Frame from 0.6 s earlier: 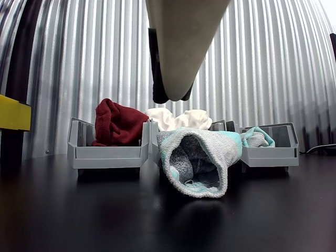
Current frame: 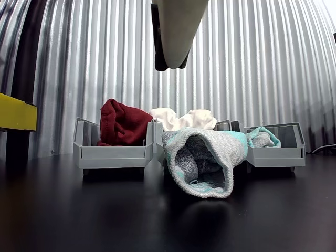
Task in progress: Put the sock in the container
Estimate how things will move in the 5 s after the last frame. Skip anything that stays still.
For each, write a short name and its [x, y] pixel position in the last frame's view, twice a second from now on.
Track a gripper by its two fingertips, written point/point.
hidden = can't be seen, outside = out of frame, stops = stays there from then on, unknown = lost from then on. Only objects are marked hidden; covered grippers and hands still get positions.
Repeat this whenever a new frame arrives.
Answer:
grey and turquoise sock: [203, 160] [191, 160] [180, 159] [169, 159] [169, 159] [169, 159] [170, 161] [171, 164] [172, 128] [174, 81] [175, 35]
white robot gripper: [174, 68]/[161, 70] [173, 57]/[162, 59] [173, 47]/[162, 48] [173, 36]/[163, 37] [172, 72]/[162, 69] [172, 107]/[160, 101] [172, 134]/[158, 119] [173, 164]/[157, 143] [172, 133]/[159, 116] [172, 86]/[161, 76] [171, 39]/[164, 36]

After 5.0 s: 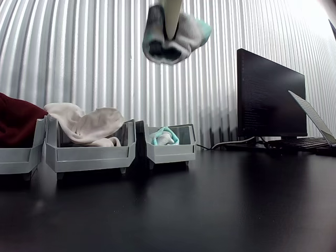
grey and turquoise sock: [175, 35] [174, 78] [173, 114] [176, 125] [176, 124] [183, 123] [196, 122] [222, 123] [264, 122] [267, 121] [254, 122]
white robot gripper: [171, 39]/[164, 36] [169, 82]/[164, 78] [167, 119]/[164, 114] [167, 131]/[164, 124] [167, 130]/[164, 117] outside outside outside outside outside outside

